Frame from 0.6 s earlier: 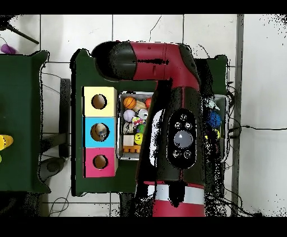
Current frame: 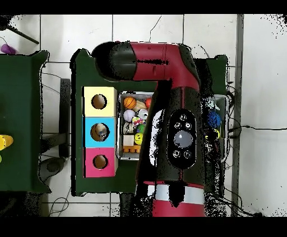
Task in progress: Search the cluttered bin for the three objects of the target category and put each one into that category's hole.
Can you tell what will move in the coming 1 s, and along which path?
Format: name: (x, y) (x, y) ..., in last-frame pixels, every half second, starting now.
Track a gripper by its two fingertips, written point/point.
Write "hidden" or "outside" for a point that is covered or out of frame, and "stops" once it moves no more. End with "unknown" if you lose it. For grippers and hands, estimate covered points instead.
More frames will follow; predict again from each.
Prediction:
gripper: (141, 53)/(141, 53) (141, 56)/(141, 56) (141, 60)/(141, 60)

